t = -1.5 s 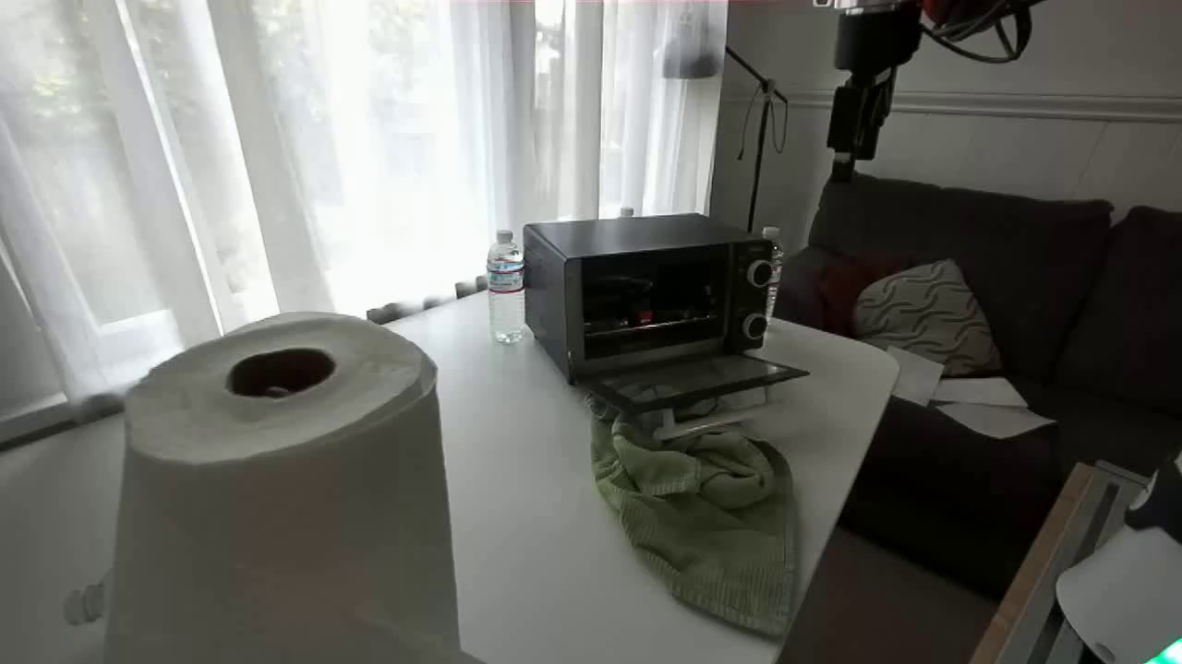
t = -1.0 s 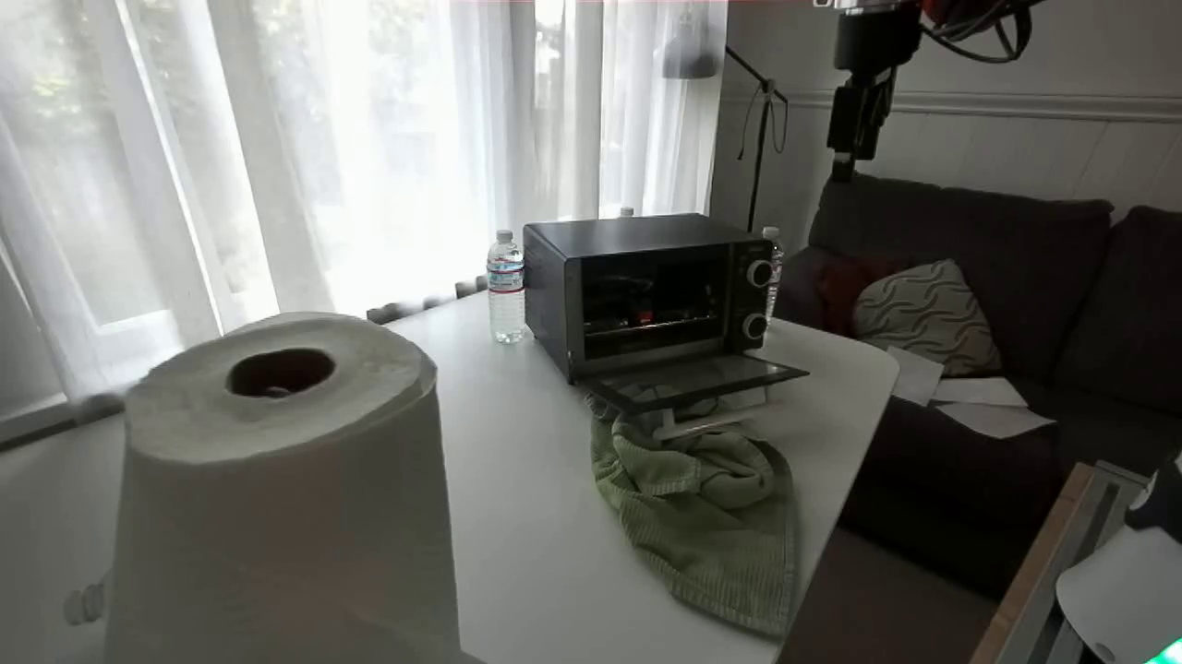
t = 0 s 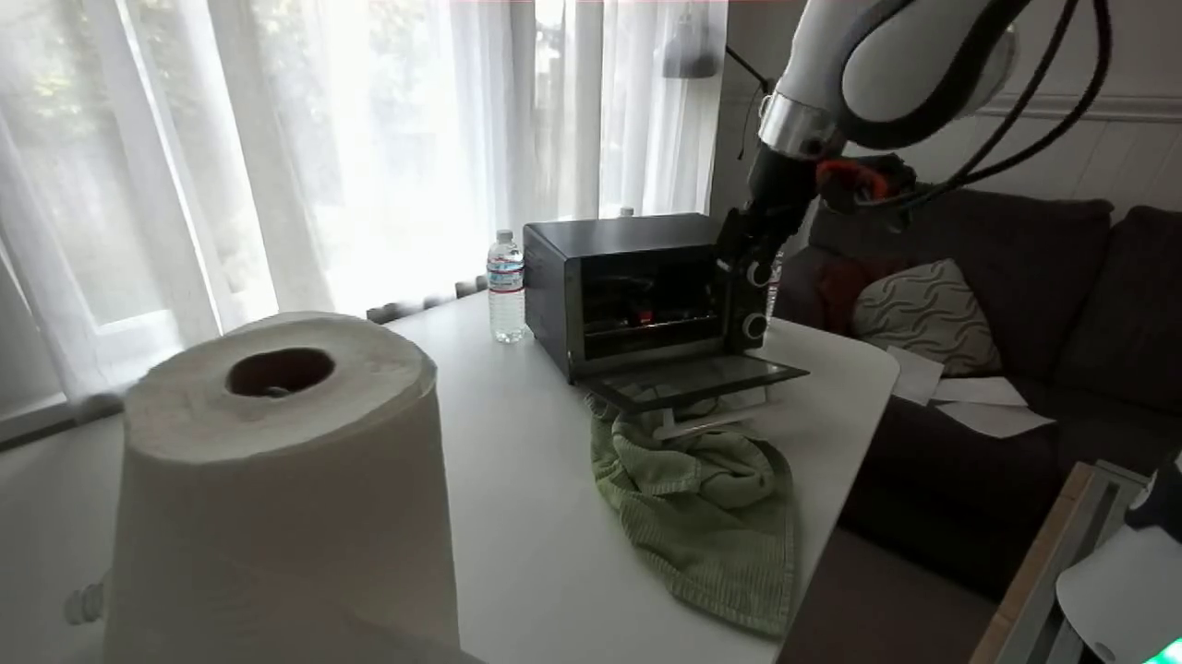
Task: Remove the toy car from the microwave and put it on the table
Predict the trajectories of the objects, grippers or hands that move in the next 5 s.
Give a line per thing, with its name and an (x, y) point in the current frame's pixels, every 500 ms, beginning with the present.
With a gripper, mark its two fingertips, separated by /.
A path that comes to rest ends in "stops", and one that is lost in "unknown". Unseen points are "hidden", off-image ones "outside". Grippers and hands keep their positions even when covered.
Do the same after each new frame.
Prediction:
gripper: (762, 264)/(724, 283) (742, 272)/(698, 284) (741, 271)/(696, 283) (736, 267)/(693, 279) (734, 279)/(691, 289) (726, 270)/(688, 282) (719, 294)/(686, 311) (718, 297)/(685, 314) (702, 316)/(670, 333) (680, 304)/(647, 319) (669, 295)/(635, 307)

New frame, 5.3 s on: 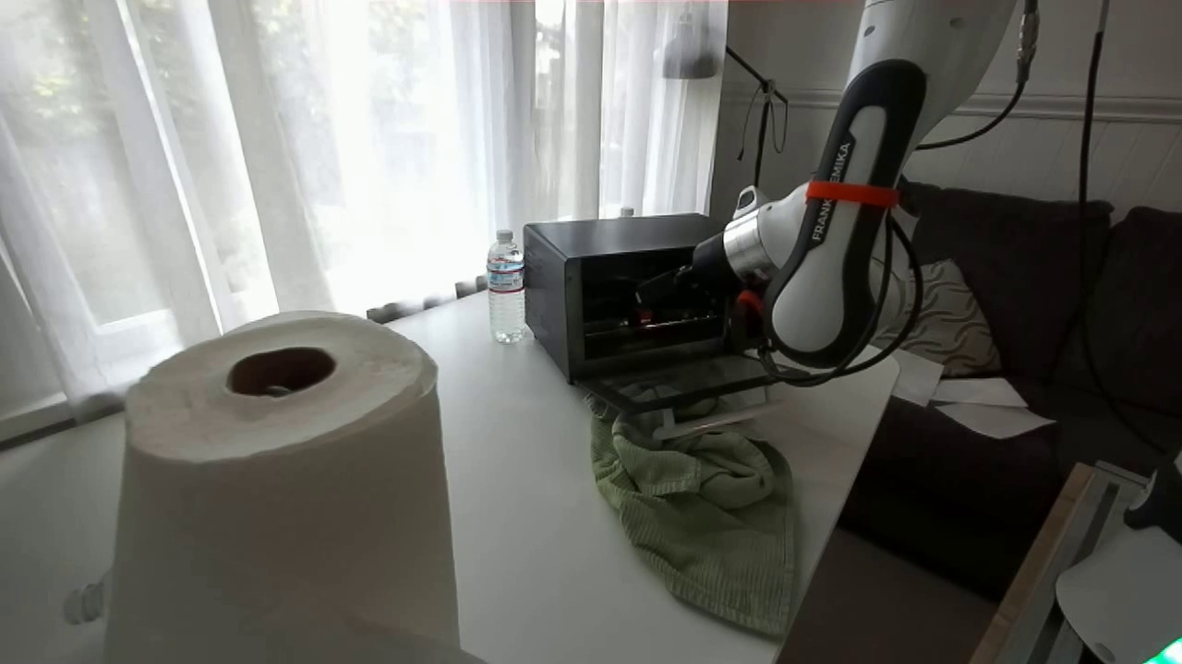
toy car: (635, 308) (635, 308) (635, 308) (635, 308) (633, 302) (638, 302) (650, 327) (639, 342) (612, 350) (590, 373) (568, 395)
gripper: (665, 293)/(629, 303) (655, 297)/(619, 306) (643, 299)/(625, 303) (642, 299)/(629, 301) (641, 289)/(628, 292) (643, 292)/(630, 295) (667, 332)/(653, 337) (652, 339)/(639, 345) (630, 348)/(618, 355) (602, 363)/(590, 372) (576, 383)/(565, 395)

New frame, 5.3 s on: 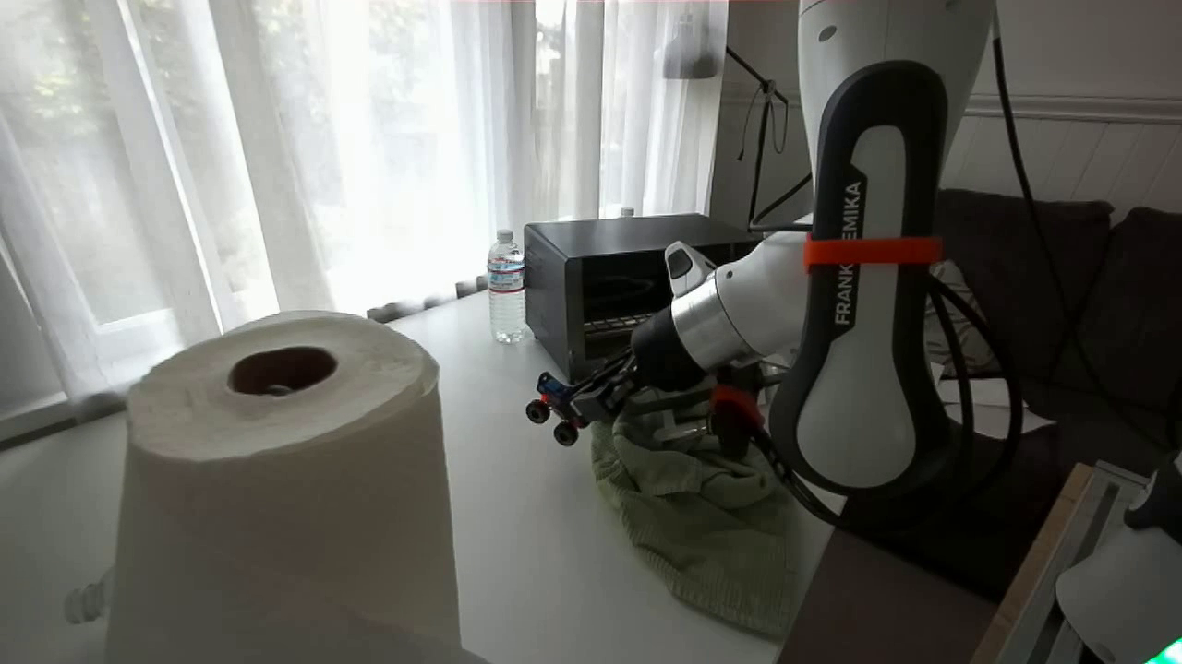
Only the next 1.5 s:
toy car: (556, 408) (553, 420) (550, 433) (547, 444)
gripper: (572, 400)/(561, 414) (578, 409)/(560, 439) (577, 399)/(553, 448) (559, 356)/(534, 405)

